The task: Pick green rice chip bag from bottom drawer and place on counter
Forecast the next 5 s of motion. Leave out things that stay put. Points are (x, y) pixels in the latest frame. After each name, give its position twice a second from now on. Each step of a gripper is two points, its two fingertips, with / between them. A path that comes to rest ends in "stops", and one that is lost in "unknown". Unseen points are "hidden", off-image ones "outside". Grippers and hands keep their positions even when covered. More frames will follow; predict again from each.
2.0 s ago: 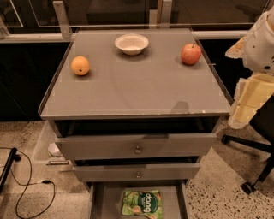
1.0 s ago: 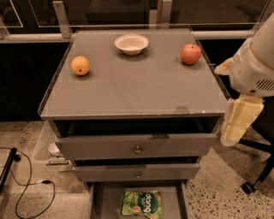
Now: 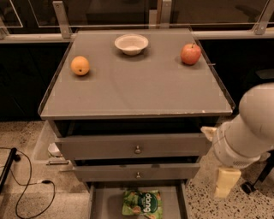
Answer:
robot gripper: (201, 129)/(218, 200) (201, 139)/(216, 207) (200, 148)/(214, 213) (194, 162)/(207, 217) (188, 170)/(201, 217) (185, 177)/(197, 217) (184, 181)/(196, 217) (181, 183)/(190, 217) (179, 187)/(184, 217) (175, 186)/(179, 217) (170, 185)/(173, 217)

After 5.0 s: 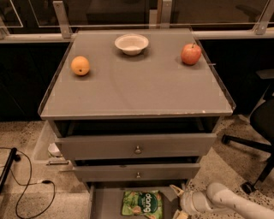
robot gripper: (170, 185)/(173, 217) (165, 185)/(167, 217) (159, 186)/(160, 217) (153, 185)/(153, 217) (150, 187)/(150, 217) (146, 190)/(147, 217) (143, 192)/(143, 217) (142, 197)/(141, 215) (142, 200)/(142, 212) stops

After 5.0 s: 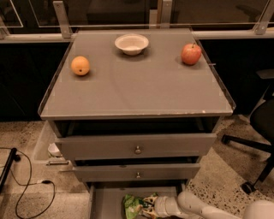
green rice chip bag: (143, 206) (147, 204) (153, 200) (160, 194) (165, 185) (169, 180) (170, 179) (171, 174) (173, 165) (174, 147) (177, 126)
robot gripper: (143, 200)/(143, 210) (148, 196)/(147, 207) (155, 192)/(154, 203) (162, 186)/(161, 197) (167, 178)/(166, 189) (170, 172)/(170, 184) (172, 172)/(171, 184) (173, 169)/(177, 183) (175, 161)/(181, 176) (177, 141)/(184, 158) (182, 117)/(185, 135)

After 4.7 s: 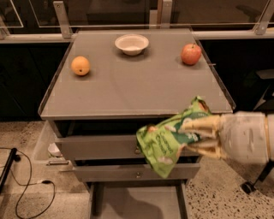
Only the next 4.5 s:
green rice chip bag: (176, 136) (178, 120) (175, 104) (166, 89) (150, 74) (149, 73) stops
robot gripper: (179, 130)/(185, 147) (184, 111)/(185, 128) (180, 94)/(181, 111) (169, 78)/(171, 93) (152, 61)/(155, 76) (150, 60)/(152, 74) (151, 61)/(151, 75) (151, 61)/(150, 75) (151, 61)/(149, 75) (150, 61)/(148, 78)

